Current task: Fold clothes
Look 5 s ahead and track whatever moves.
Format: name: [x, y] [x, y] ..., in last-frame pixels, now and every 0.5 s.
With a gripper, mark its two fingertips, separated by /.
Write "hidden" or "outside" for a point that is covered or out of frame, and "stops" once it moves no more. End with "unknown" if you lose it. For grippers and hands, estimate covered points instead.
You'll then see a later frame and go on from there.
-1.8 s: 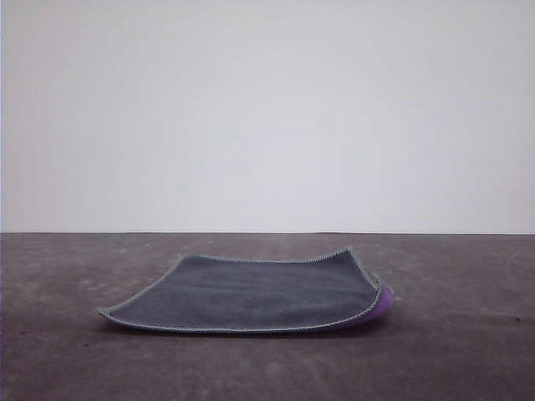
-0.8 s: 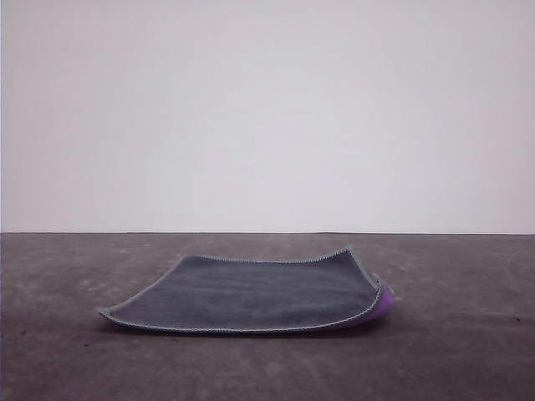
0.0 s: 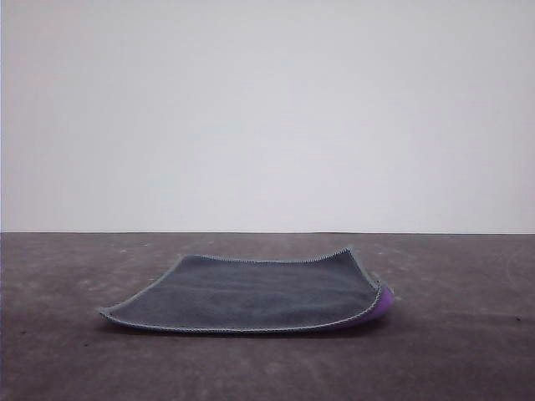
robot's left gripper: outside outside [50, 29]/[51, 28] [119, 185]/[120, 185] [116, 205]/[146, 181] [127, 197]/[155, 174] [152, 241]/[179, 218] [177, 261]/[201, 239] [188, 258]/[211, 237] [202, 249]/[202, 249] [202, 250]/[203, 249]
robot's right gripper: outside outside [501, 62]/[501, 62] [453, 169]/[453, 169] [418, 170]/[456, 188] [400, 177]/[436, 195] [356, 216]/[388, 237] [341, 243]/[371, 264] [319, 243]/[339, 258] [333, 253]/[333, 253] [342, 247]/[342, 247]

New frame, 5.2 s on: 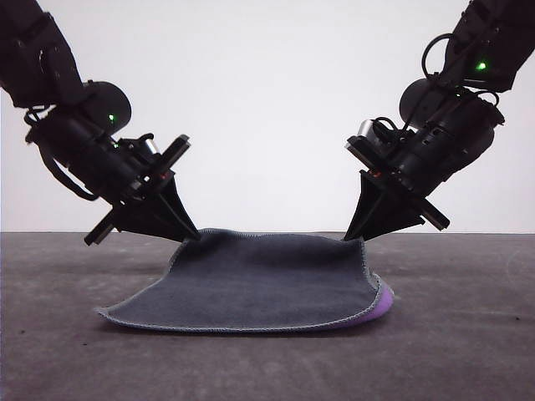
grey and purple cloth: [256, 286] [254, 277] [254, 281] [253, 285] [253, 285] [253, 299] stops
robot's left gripper: [198, 241]/[198, 240] [183, 237]/[184, 236] [153, 253]/[154, 253] [144, 255]/[144, 254] [134, 257]/[136, 255] [123, 266]/[142, 246] [128, 223]/[156, 194] [52, 171]/[83, 155] stops
robot's right gripper: [346, 242]/[346, 242] [352, 249]/[352, 249] [365, 248]/[365, 248] [364, 250]/[364, 250] [371, 249]/[371, 249] [362, 232]/[388, 264] [365, 188]/[404, 230] [511, 115]/outside [492, 158]/outside [406, 244]/[456, 284] [359, 257]/[399, 304]

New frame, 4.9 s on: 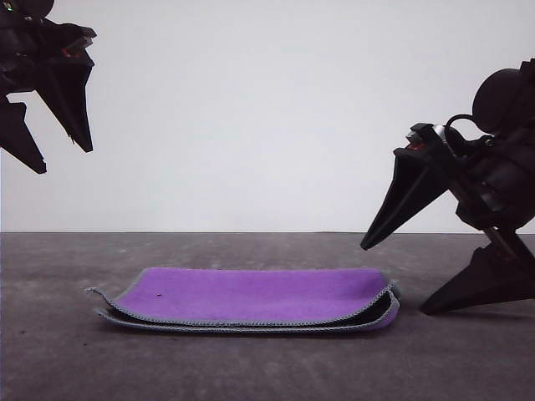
grey and purple cloth: [253, 299] [253, 299] [234, 297] [220, 289] [206, 282] [196, 280] [199, 287] stops
robot's left gripper: [50, 169]/[82, 154] [50, 169]/[81, 154] [50, 169]/[81, 154] [50, 169]/[81, 154] [50, 169]/[81, 154] [50, 169]/[82, 154] [50, 169]/[82, 154] [51, 163]/[82, 148] [30, 143]/[62, 133] [44, 138]/[45, 138] [26, 126]/[27, 126]
robot's right gripper: [368, 257]/[413, 306] [346, 275]/[355, 286] [300, 248]/[301, 249] [233, 244]/[234, 245] [187, 239]/[187, 239] [166, 235]/[168, 239] [151, 206]/[174, 247] [184, 117]/[206, 174] [355, 171]/[398, 180] [395, 179]/[395, 179] [410, 124]/[410, 124]

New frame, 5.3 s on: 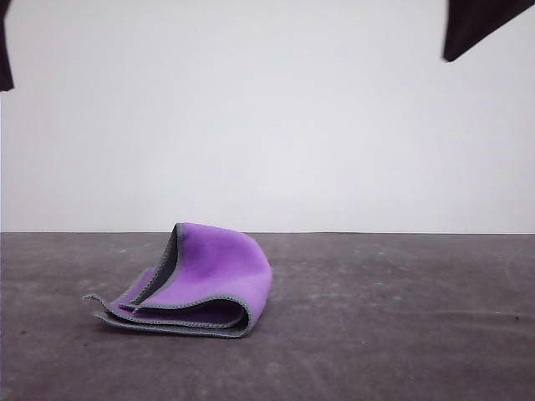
robot's left gripper: [2, 87]/[3, 87] outside outside outside outside outside outside stops
robot's right gripper: [450, 55]/[450, 55] outside outside outside outside outside outside outside outside outside outside

